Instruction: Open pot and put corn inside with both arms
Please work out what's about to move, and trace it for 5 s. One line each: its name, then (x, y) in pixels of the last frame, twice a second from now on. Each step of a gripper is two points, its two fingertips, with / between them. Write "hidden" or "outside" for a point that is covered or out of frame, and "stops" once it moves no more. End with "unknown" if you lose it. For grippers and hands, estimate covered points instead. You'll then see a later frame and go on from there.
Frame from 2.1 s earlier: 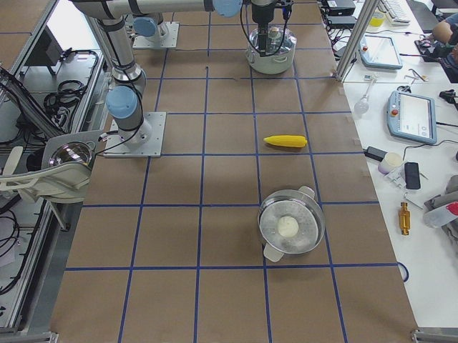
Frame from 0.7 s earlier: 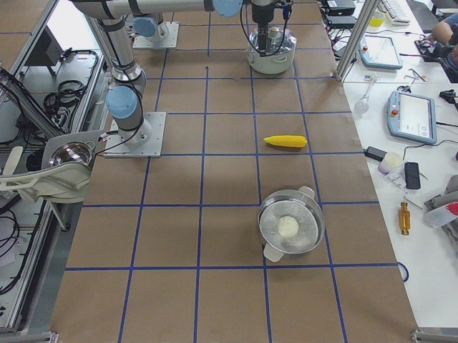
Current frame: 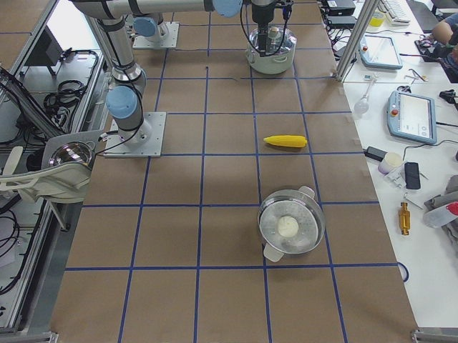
glass pot lid: (273, 38) (273, 38) (273, 38) (273, 38) (273, 38) (273, 38) (273, 38) (273, 38) (273, 37) (273, 33) (274, 28)
robot's left gripper: outside outside outside (269, 4)/(273, 13) (276, 19)/(280, 28) (277, 25)/(279, 34) (274, 27)/(277, 36) (275, 28)/(278, 36) (275, 30)/(277, 36) (276, 23)/(278, 28) (276, 6)/(278, 10)

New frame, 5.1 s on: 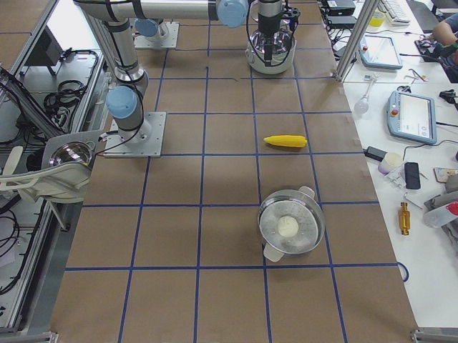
yellow corn cob: (286, 141) (286, 141) (286, 141) (286, 141) (286, 141) (287, 139) (288, 119) (289, 78) (286, 52) (280, 42) (275, 37)
glass pot lid: (274, 27) (265, 18) (256, 10) (253, 15) (250, 19) stops
robot's left gripper: (274, 3)/(275, 7) outside/(264, 0) (258, 7)/(259, 11) (255, 10)/(256, 15) (254, 13)/(255, 17) (252, 14)/(253, 18) (252, 14)/(254, 18) (253, 13)/(254, 18) (254, 7)/(256, 13) outside/(257, 0) outside
robot's right gripper: (270, 54)/(269, 69) (282, 88)/(281, 104) (287, 115)/(287, 130) (289, 129)/(289, 143) (290, 136)/(290, 149) (291, 138)/(291, 145) (297, 115)/(298, 121) (299, 73)/(300, 78) (291, 49)/(293, 53) (285, 39)/(286, 43) (278, 37)/(278, 41)

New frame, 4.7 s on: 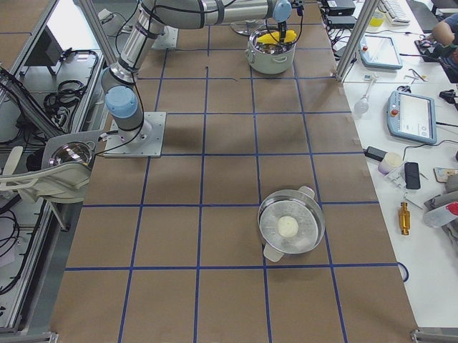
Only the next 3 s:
yellow corn cob: (277, 37) (273, 38) (270, 38) (271, 42) (272, 46) (273, 49) (273, 49)
robot's right gripper: (282, 38)/(282, 42) (276, 37)/(276, 41) (274, 38)/(274, 43) (274, 41)/(275, 47) (274, 29)/(277, 42) (279, 30)/(280, 43) (260, 37)/(259, 51)

